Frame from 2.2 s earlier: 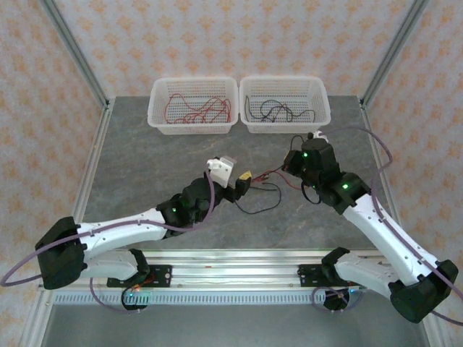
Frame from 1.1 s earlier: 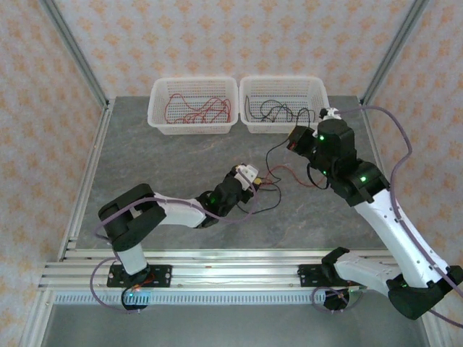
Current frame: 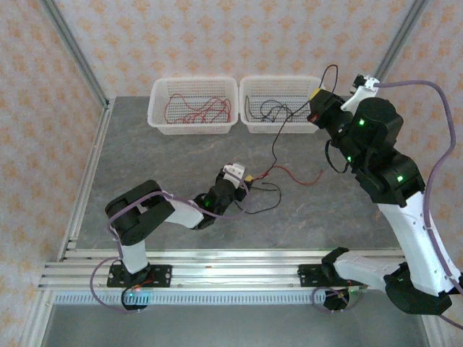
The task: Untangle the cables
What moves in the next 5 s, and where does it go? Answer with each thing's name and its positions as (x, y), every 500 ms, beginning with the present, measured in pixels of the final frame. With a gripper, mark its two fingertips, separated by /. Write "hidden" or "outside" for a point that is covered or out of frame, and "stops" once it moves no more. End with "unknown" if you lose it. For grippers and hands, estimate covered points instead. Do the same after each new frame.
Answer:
black cable: (295, 116) (307, 100) (313, 75) (300, 58) (302, 52) (302, 77) (292, 102) (289, 110) stops
robot's left gripper: (233, 169)/(248, 175) (230, 171)/(245, 177) (227, 174)/(242, 180) (221, 165)/(241, 172) (207, 171)/(228, 177) (197, 174)/(219, 179) (199, 177)/(221, 182) (199, 176)/(221, 181) (201, 175)/(222, 180) (217, 179)/(234, 184) (227, 195)/(241, 201)
robot's right gripper: (317, 91)/(317, 91) (335, 65)/(335, 65) (342, 43)/(342, 43) (315, 28)/(315, 28) (312, 17)/(312, 17) (314, 51)/(314, 51) (295, 88)/(295, 88) (294, 103)/(294, 103) (289, 101)/(299, 107) (296, 92)/(307, 99) (306, 98)/(319, 105)

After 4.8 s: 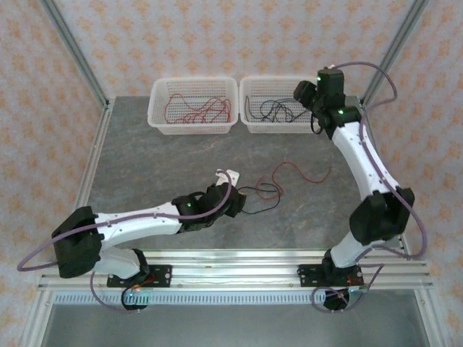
black cable: (258, 197) (258, 197) (258, 197) (259, 198) (258, 200) (258, 195) (260, 185) (260, 173) (259, 162) (258, 159) (250, 169)
robot's left gripper: (226, 189)/(241, 194) (228, 199)/(240, 203) (229, 197)/(239, 201) (235, 197)/(240, 199) (239, 197)/(239, 197) (234, 184)/(234, 184) (245, 171)/(245, 171) (249, 158)/(249, 158) (252, 145)/(252, 145) (253, 144)/(253, 144) (251, 141)/(251, 141)
robot's right gripper: (301, 89)/(314, 96) (310, 115)/(323, 121) (312, 138)/(326, 144) (314, 150)/(327, 155) (311, 159)/(324, 165) (303, 169)/(314, 175) (293, 180)/(303, 186) (288, 180)/(297, 187) (275, 186)/(284, 193) (266, 186)/(275, 193) (265, 169)/(274, 176)

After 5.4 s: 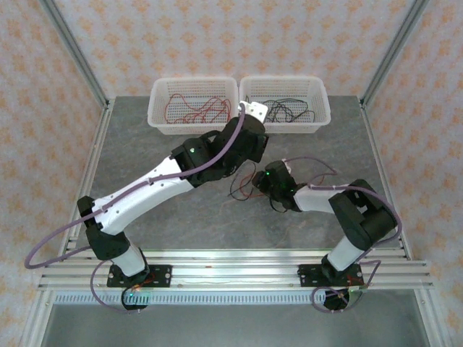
black cable: (244, 177) (241, 179) (239, 181) (237, 180) (238, 171) (239, 157) (241, 145) (241, 145) (241, 145) (235, 159) (225, 175)
red cable: (275, 180) (275, 180) (276, 179) (276, 179) (274, 175) (270, 169) (268, 163) (268, 163) (268, 163) (267, 168) (266, 175)
robot's left gripper: (255, 129)/(255, 129) (237, 146)/(250, 150) (228, 181)/(243, 183) (228, 197)/(242, 196) (230, 197)/(244, 196) (227, 186)/(241, 185) (214, 159)/(227, 158) (225, 144)/(239, 141) (223, 150)/(234, 147) (218, 164)/(226, 162) (222, 168)/(232, 168)
robot's right gripper: (256, 179)/(265, 185) (259, 180)/(269, 186) (273, 175)/(284, 181) (274, 177)/(285, 182) (275, 178)/(286, 183) (275, 180)/(286, 185) (275, 180)/(286, 185) (275, 181)/(286, 186) (276, 180)/(287, 186) (277, 180)/(288, 185) (269, 181)/(280, 185)

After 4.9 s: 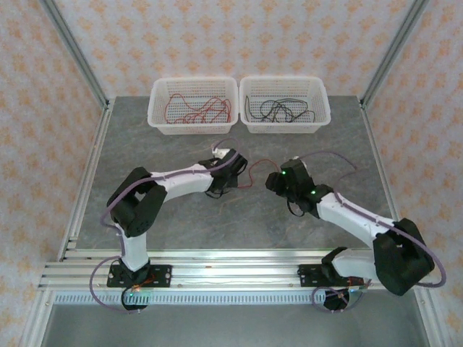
black cable: (227, 176) (218, 171) (213, 167) (215, 168) (219, 162) (218, 128) (244, 96) (263, 82) (270, 95) (269, 100) (268, 106)
robot's left gripper: (219, 177)/(229, 176) (217, 162)/(229, 161) (194, 179)/(207, 177) (195, 181)/(208, 178) (200, 177)/(200, 177) (209, 124)/(209, 124) (226, 81)/(226, 81) (252, 71)/(252, 71) (260, 88)/(260, 88) (255, 89)/(274, 96) (237, 59)/(264, 67)
robot's right gripper: (271, 180)/(282, 185) (263, 171)/(274, 176) (263, 169)/(274, 174) (264, 173)/(276, 177) (266, 173)/(278, 178) (274, 171)/(285, 176) (276, 176)/(287, 182) (279, 181)/(290, 186) (279, 183)/(291, 189) (277, 182)/(288, 187) (269, 170)/(283, 169)

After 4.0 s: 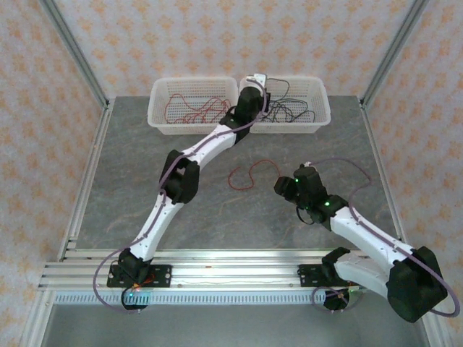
black cable: (270, 95) (269, 101) (268, 106) (267, 111) stops
red cable: (266, 175) (266, 175) (266, 175) (266, 175) (262, 172) (249, 133) (223, 81) (200, 91) (190, 113) stops
robot's left gripper: (260, 86)/(260, 86) (254, 90)/(273, 97) (239, 60)/(266, 68) (211, 87)/(239, 92) (194, 110)/(222, 114) (167, 130)/(196, 131) (153, 135)/(182, 133) (150, 139)/(179, 137) (142, 149)/(172, 145) (121, 176)/(142, 168) (128, 180)/(148, 175)
robot's right gripper: (279, 183)/(291, 188) (277, 182)/(289, 187) (269, 169)/(284, 169) (267, 170)/(279, 167) (274, 169)/(274, 169) (262, 137)/(262, 137) (238, 54)/(238, 54) (215, 75)/(215, 75) (192, 99)/(212, 94) (228, 96)/(253, 91) (304, 152)/(331, 156)

